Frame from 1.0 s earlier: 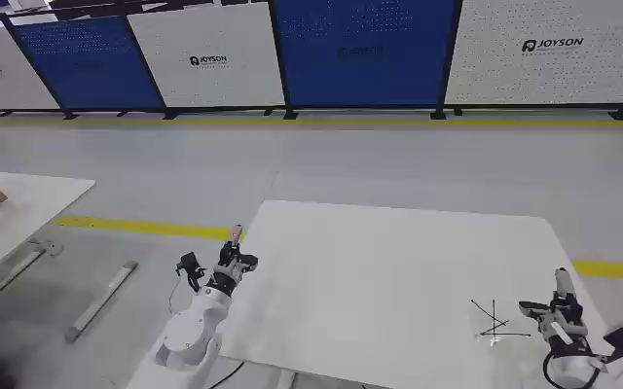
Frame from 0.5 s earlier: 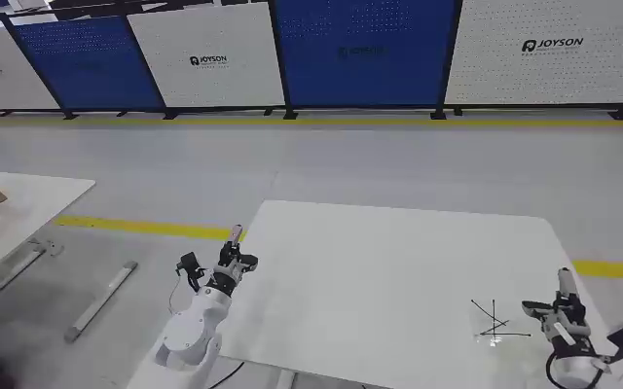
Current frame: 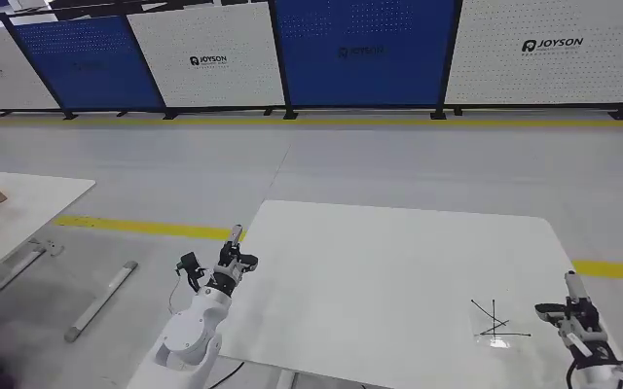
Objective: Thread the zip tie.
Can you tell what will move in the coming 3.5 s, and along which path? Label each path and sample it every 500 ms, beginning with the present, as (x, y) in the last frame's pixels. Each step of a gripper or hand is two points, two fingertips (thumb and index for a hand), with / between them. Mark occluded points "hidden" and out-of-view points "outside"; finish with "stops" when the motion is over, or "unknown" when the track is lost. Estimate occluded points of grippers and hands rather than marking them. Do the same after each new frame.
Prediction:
robot's right gripper: (571, 273)/(545, 303) (587, 283)/(563, 313) (564, 289)/(555, 319) (551, 303)/(549, 329) (537, 302)/(540, 328) (525, 315)/(530, 336) (532, 311)/(536, 335) (522, 315)/(526, 330)

